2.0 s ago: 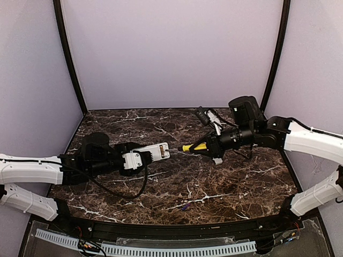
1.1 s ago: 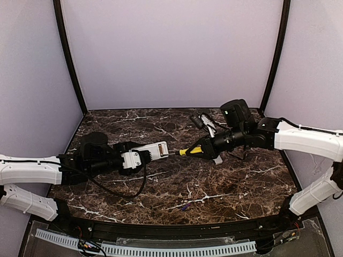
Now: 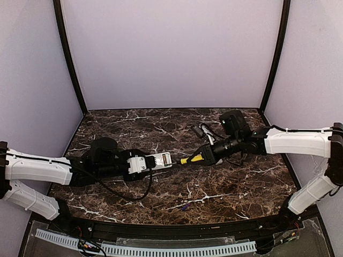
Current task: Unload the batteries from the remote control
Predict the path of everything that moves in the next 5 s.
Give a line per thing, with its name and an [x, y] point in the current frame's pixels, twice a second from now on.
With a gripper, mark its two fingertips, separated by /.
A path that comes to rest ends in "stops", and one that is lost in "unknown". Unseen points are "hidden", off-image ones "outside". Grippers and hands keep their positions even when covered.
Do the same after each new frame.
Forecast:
white remote control: [153, 162] [155, 170] [157, 174] [158, 176] [159, 177] [161, 179] stops
yellow-handled screwdriver: [187, 160] [188, 168] [189, 172] [190, 173] [193, 171] [195, 169] [194, 171] [192, 172] [193, 175] stops
gold battery: [165, 160] [168, 168] [169, 172] [170, 175] [172, 176] [174, 177] [175, 178] stops
robot's left gripper: [150, 155]/[152, 170] [154, 163]/[156, 177] [156, 168]/[157, 182] [157, 170]/[158, 183] [159, 170]/[160, 183] [161, 171]/[162, 185] [162, 172]/[162, 186] stops
robot's right gripper: [188, 162]/[190, 161] [189, 170]/[191, 169] [190, 173]/[192, 173] [192, 173]/[194, 173] [194, 173]/[195, 172] [197, 169]/[199, 168] [195, 171]/[197, 171] [194, 172]/[196, 172] [195, 175]/[197, 175] [196, 178]/[197, 178] [195, 178]/[197, 178]

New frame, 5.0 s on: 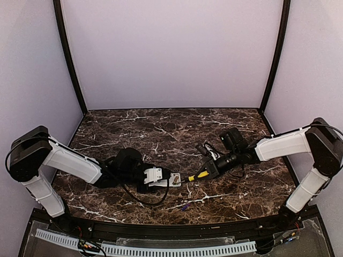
white remote control: [163, 180] [162, 180] [162, 180] [162, 178] [161, 169] [159, 156] [149, 156] [137, 159] [136, 162] [135, 166] [135, 166]
yellow-handled screwdriver: [193, 177] [193, 175] [192, 172] [192, 170] [198, 160] [207, 144] [209, 143] [211, 144] [211, 146] [211, 148] [209, 149]
gold battery: [176, 179] [176, 179] [182, 189] [183, 192] stops
robot's left gripper: [162, 174]/[163, 187] [161, 174]/[162, 187] [162, 174]/[162, 187] [161, 173]/[162, 186] [161, 164]/[163, 178] [154, 151]/[161, 163] [133, 149]/[145, 154] [128, 157]/[141, 160] [127, 160]/[141, 162] [123, 158]/[144, 162] [114, 141]/[136, 149]
robot's right gripper: [195, 178]/[197, 178] [195, 175]/[197, 175] [193, 172]/[195, 171] [194, 173]/[196, 173] [198, 160]/[200, 159] [207, 144]/[210, 144] [211, 142]/[214, 142] [211, 146]/[214, 145] [211, 148]/[214, 147] [212, 149]/[215, 148] [208, 150]/[211, 150]

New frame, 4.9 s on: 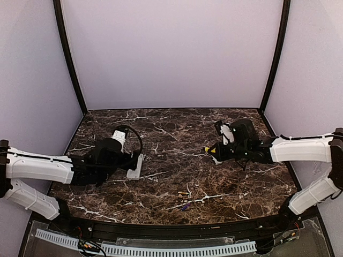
yellow-handled screwdriver: [210, 150] [206, 143] [203, 148] [202, 151] [202, 157] stops
robot's left gripper: [116, 144]/[138, 151] [106, 124]/[128, 137] [102, 129]/[121, 143] [102, 129]/[122, 143] [103, 129]/[122, 144] [102, 129]/[122, 144] [101, 129]/[120, 143] [94, 127]/[115, 139] [86, 128]/[107, 135] [75, 134]/[95, 136] [76, 136]/[95, 137]
robot's right gripper: [209, 150]/[212, 150] [205, 142]/[208, 141] [201, 150]/[204, 148] [200, 151]/[203, 150] [201, 159]/[206, 157] [200, 159]/[206, 157] [201, 140]/[218, 135] [221, 128]/[241, 124] [245, 125]/[265, 125] [252, 128]/[271, 129] [255, 137]/[273, 136]

